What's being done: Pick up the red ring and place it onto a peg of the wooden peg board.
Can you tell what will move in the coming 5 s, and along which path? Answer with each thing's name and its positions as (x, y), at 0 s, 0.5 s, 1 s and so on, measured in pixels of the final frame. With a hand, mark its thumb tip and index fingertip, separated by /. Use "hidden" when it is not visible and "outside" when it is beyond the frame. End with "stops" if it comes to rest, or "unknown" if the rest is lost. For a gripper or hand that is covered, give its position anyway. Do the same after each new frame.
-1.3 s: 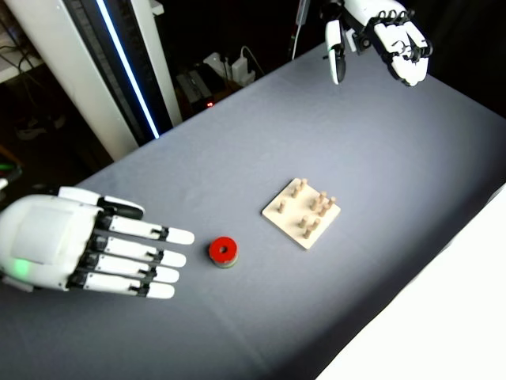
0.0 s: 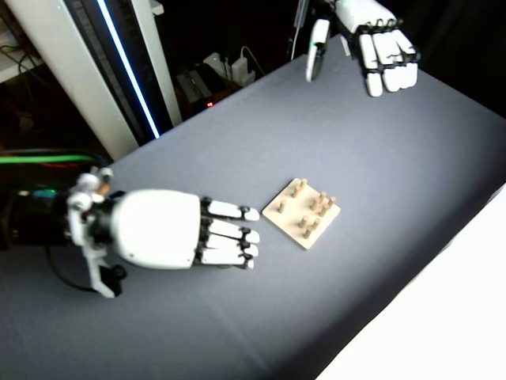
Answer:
left robot hand: (198, 217)/(258, 215) (199, 226)/(258, 225) (206, 240)/(248, 241) (208, 243)/(240, 244) (211, 246)/(232, 247) (225, 228)/(246, 228) (257, 193)/(278, 190) (274, 179)/(293, 176) (275, 190)/(294, 188) (278, 199)/(297, 197) (282, 196)/(301, 194)
right robot hand: (309, 80)/(376, 95) (315, 82)/(382, 96) (315, 84)/(379, 97) (313, 85)/(376, 100) (311, 86)/(373, 102) (311, 88)/(371, 104) (315, 89)/(374, 104) (315, 92)/(372, 106) (312, 93)/(368, 109) stops

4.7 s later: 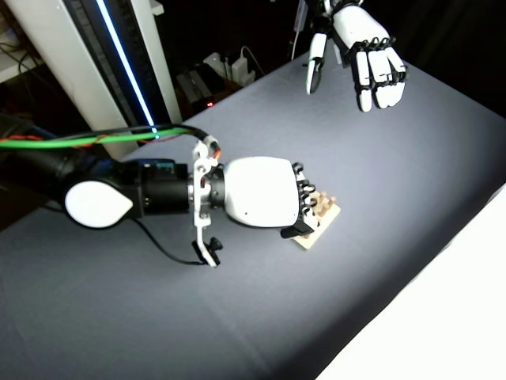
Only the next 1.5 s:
left robot hand: (281, 200)/(300, 198) (283, 194)/(302, 191) (280, 188)/(299, 185) (279, 189)/(298, 187)

